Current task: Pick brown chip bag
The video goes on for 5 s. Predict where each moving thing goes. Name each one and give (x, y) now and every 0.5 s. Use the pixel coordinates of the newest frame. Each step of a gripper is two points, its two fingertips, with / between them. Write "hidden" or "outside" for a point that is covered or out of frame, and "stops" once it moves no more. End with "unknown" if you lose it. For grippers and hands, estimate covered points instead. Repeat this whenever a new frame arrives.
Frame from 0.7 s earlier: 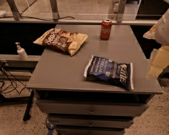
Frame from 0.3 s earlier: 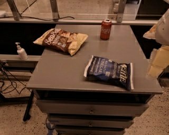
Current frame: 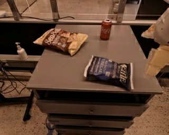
brown chip bag: (62, 41) (62, 41) (62, 41) (62, 41) (62, 41) (62, 41) (62, 41) (61, 40) (59, 37) (59, 37) (57, 32)
robot gripper: (147, 78)/(142, 35) (129, 72)/(127, 31) (114, 67)/(115, 28) (100, 63)/(103, 26) (84, 60)/(89, 26) (73, 57)/(80, 27) (67, 56)/(75, 30) (65, 52)/(72, 33) (67, 44)/(71, 35) (68, 37)/(71, 32) (67, 29)/(69, 24)

